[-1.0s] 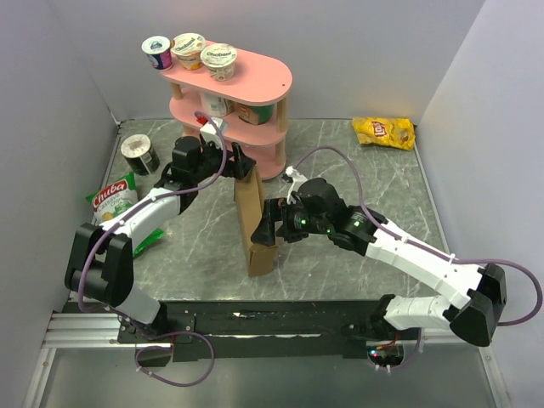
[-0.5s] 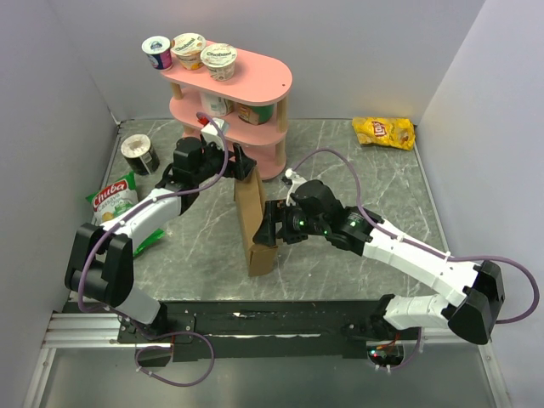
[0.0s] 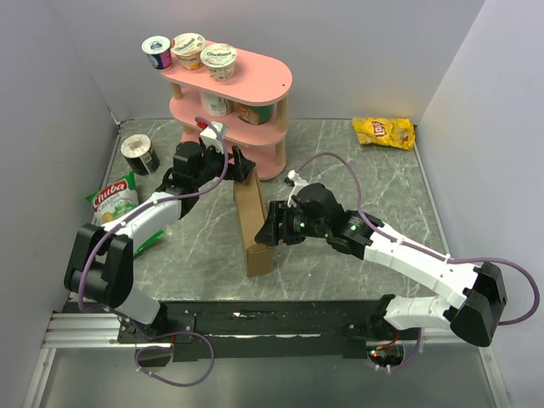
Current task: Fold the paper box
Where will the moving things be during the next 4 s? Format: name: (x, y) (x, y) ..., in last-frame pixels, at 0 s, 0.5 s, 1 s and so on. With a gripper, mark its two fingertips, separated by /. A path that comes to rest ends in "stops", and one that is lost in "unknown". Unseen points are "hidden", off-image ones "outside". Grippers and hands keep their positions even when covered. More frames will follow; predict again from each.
brown cardboard box: (253, 223) (252, 223) (251, 223) (248, 224) (245, 224) (244, 224) (266, 223) (283, 224) (290, 226)
robot's left gripper: (233, 156)/(254, 163) (232, 156)/(254, 164) (232, 158)/(254, 165) (234, 162)/(255, 166) (233, 162)/(253, 165) (232, 162)/(253, 164) (226, 133)/(252, 136) (215, 148)/(241, 150) (207, 201)/(230, 197)
robot's right gripper: (256, 238)/(271, 236) (257, 238)/(270, 237) (257, 240)/(267, 239) (256, 242)/(264, 241) (254, 244)/(261, 243) (253, 244)/(259, 243) (277, 236)/(307, 233) (273, 219)/(302, 214) (307, 216)/(331, 219)

